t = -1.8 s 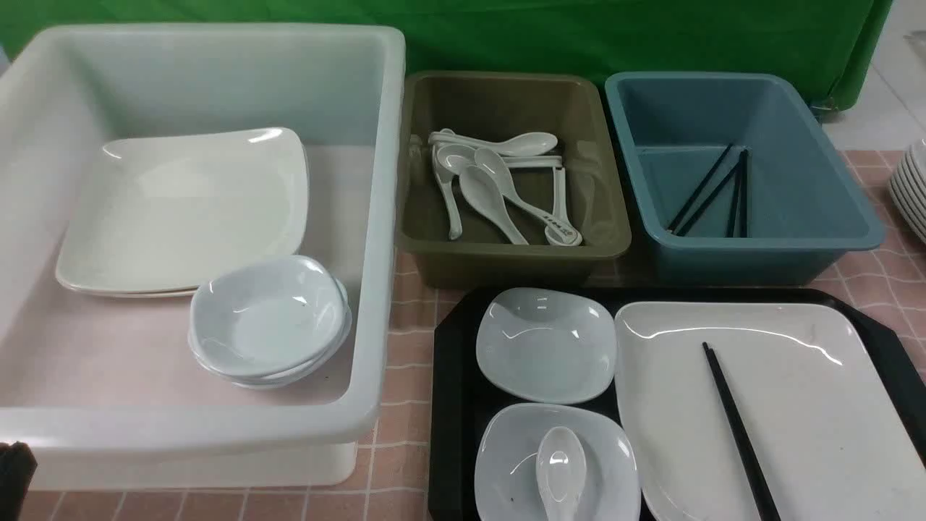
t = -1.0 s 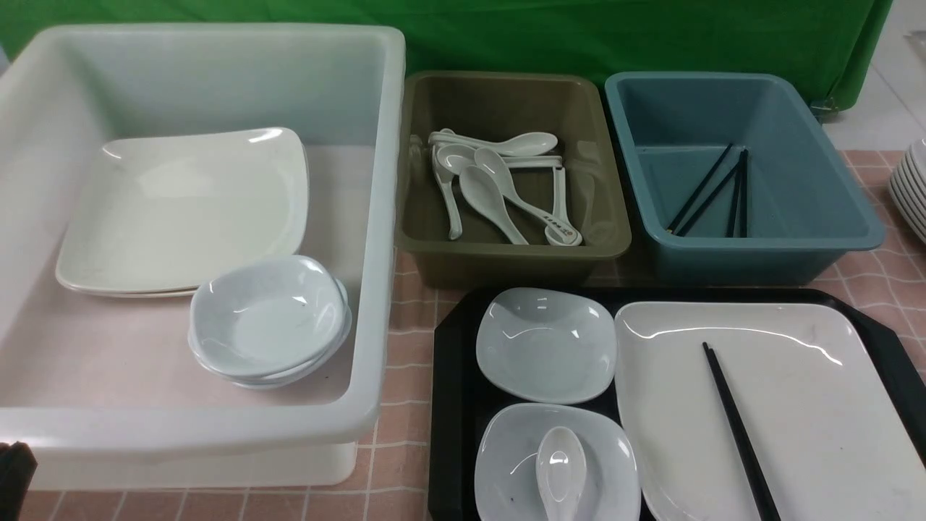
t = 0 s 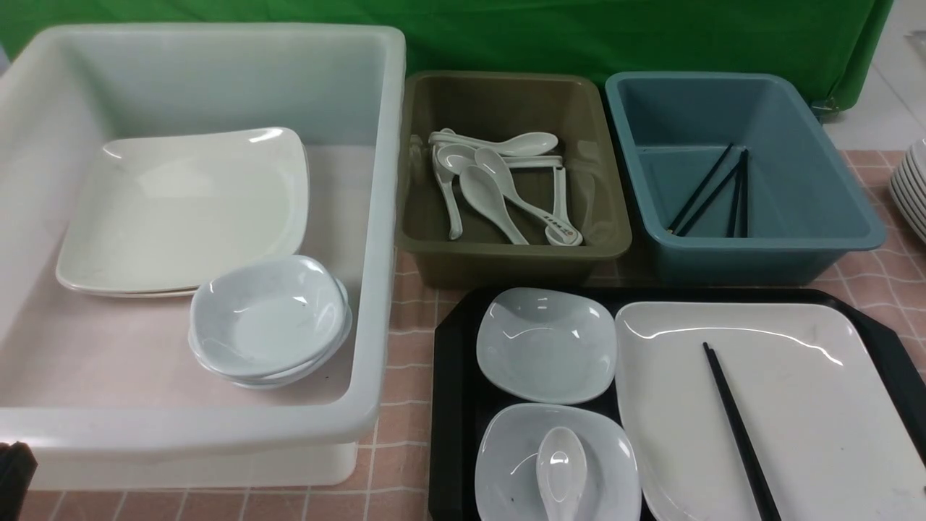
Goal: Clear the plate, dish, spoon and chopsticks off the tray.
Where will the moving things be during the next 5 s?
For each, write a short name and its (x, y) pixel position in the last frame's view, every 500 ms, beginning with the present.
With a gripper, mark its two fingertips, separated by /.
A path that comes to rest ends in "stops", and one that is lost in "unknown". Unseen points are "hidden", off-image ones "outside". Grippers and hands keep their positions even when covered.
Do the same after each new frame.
black chopsticks: (744, 437) (744, 437) (744, 437) (744, 437) (738, 441) (765, 220) (731, 206) (697, 191) stops
robot's left gripper: (10, 457)/(15, 458) (10, 457)/(15, 458) (10, 457)/(15, 458) (10, 457)/(15, 458) (10, 457)/(15, 458) (10, 457)/(15, 458) (10, 457)/(15, 458) (10, 457)/(15, 458) (10, 457)/(15, 458) (6, 457)/(11, 457) (23, 424)/(22, 422)
robot's right gripper: outside outside (785, 508)/(829, 501) (738, 492)/(794, 477) (755, 503)/(773, 498) (757, 277)/(778, 273) (721, 94)/(738, 94) (718, 153)/(752, 157) (878, 239)/(882, 239) outside outside

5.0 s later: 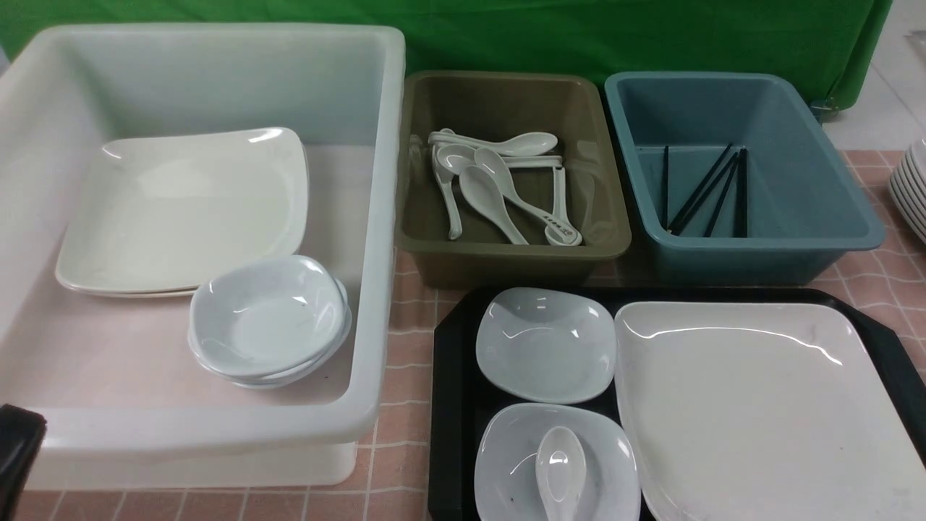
white soup spoon: (560, 478) (560, 478) (560, 478) hidden hidden (600, 480) (597, 432) (579, 319) (516, 165) (496, 142) (502, 160)
robot's left gripper: (23, 424)/(22, 422) outside (341, 352)/(345, 351) outside (544, 491)/(593, 513) (583, 474)/(613, 482) (610, 447)/(627, 452) (612, 273)/(631, 274) (518, 55)/(533, 51) (508, 59)/(520, 55) (494, 121)/(537, 109)

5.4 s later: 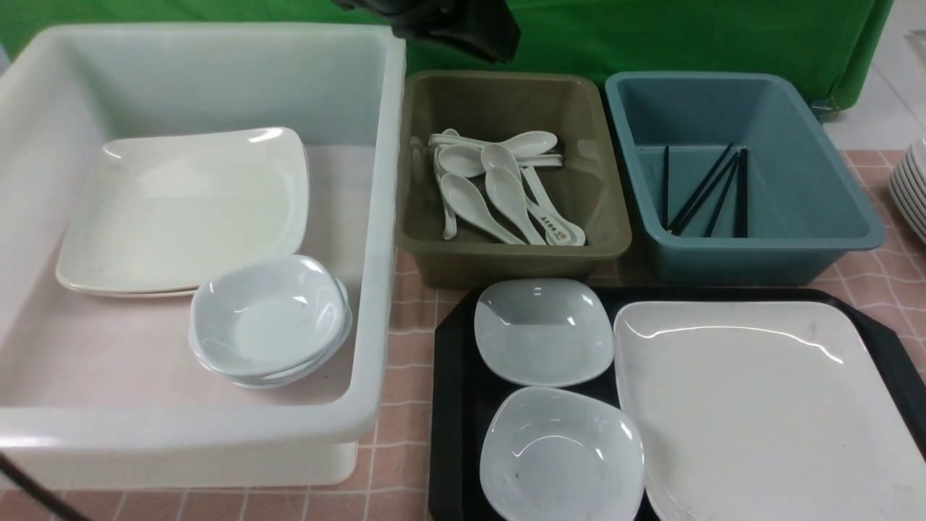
small white dish: (561, 456) (561, 456) (561, 456) (566, 412) (573, 338) (352, 249) (234, 256) (262, 300) (266, 308) stops
robot's left gripper: (497, 42)/(504, 41) (542, 420)/(546, 421) (524, 504)/outside (547, 491)/outside (593, 485)/(595, 487) (314, 138)/(315, 140) (275, 264)/(276, 265) (273, 302)/(296, 325) (300, 225)/(348, 262) (599, 434)/(600, 437) (547, 373)/(557, 423)

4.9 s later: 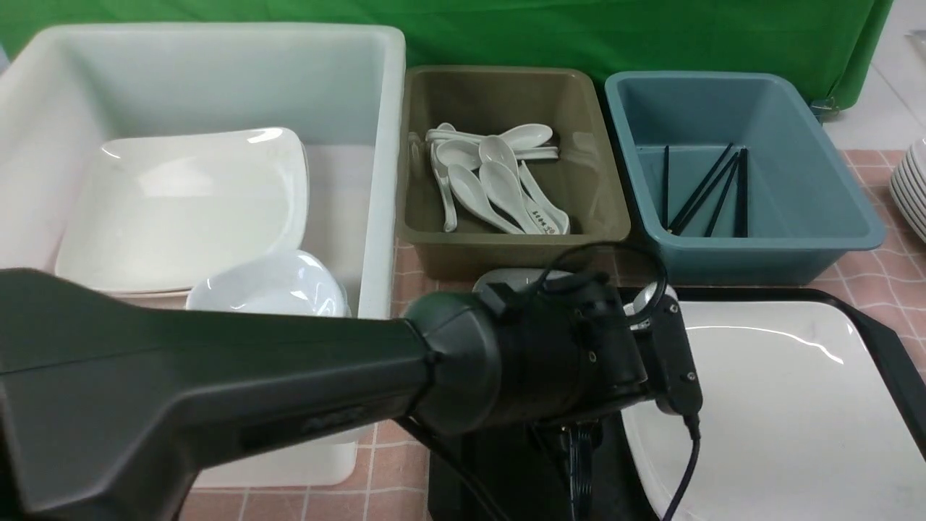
small white dish: (535, 321) (540, 329) (507, 284) (379, 102) (250, 257) (255, 304) (263, 308) stops
large white square plate: (770, 420) (770, 420) (770, 420) (770, 420) (770, 420) (770, 420) (770, 420) (770, 420) (770, 420) (752, 343) (732, 261)
robot's left gripper: (557, 378)/(564, 420) (538, 366)/(551, 410) (572, 391)/(573, 394) (439, 77)/(441, 80) (271, 242)/(273, 245) (277, 307)/(287, 324) (307, 266)/(357, 289) (626, 432)/(631, 432) (618, 502)/(674, 499) (653, 478)/(689, 472) (659, 398)/(662, 398)

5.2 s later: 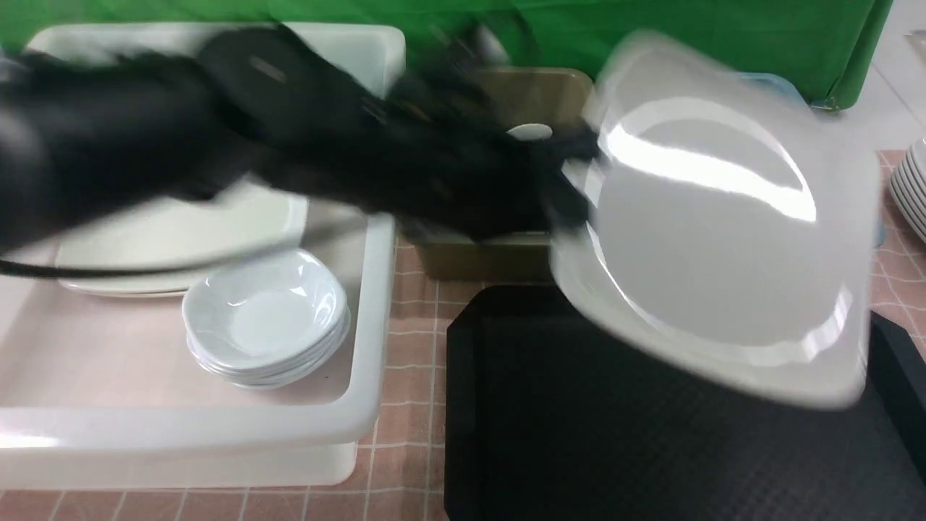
large white square plate: (723, 223) (341, 117) (143, 129) (188, 181) (191, 204) stops
robot's left gripper: (588, 231)/(592, 229) (23, 82)/(27, 80) (28, 162)/(31, 160) (65, 219)/(76, 211) outside/(1, 122) (75, 123)/(76, 123) (345, 290)/(345, 290) (382, 294)/(382, 295) (386, 283)/(387, 283) (393, 272)/(394, 273) (303, 392)/(303, 392)

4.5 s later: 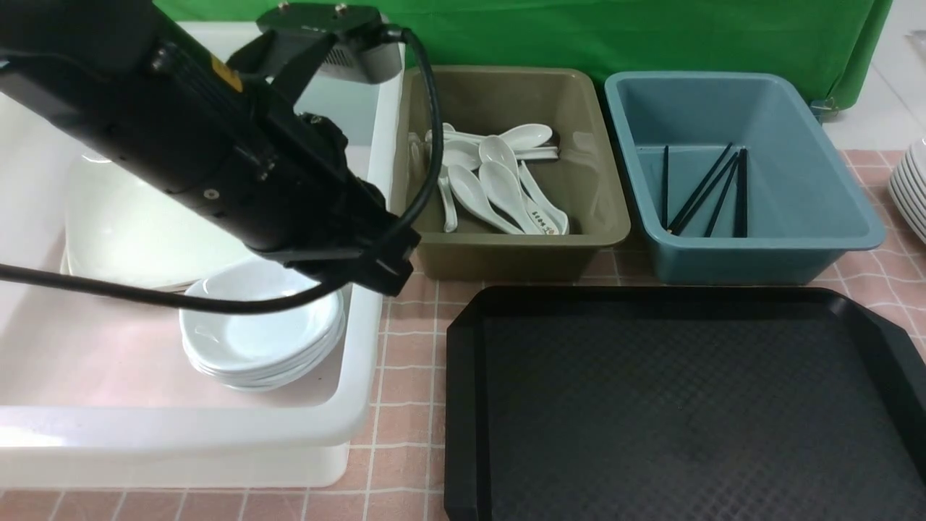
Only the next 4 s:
robot's left gripper: (393, 272)/(394, 273) (303, 392)/(303, 392) (136, 318)/(137, 318) (134, 392)/(135, 393) (81, 403)/(82, 403) (36, 450)/(38, 450) (45, 467)/(46, 467) stops

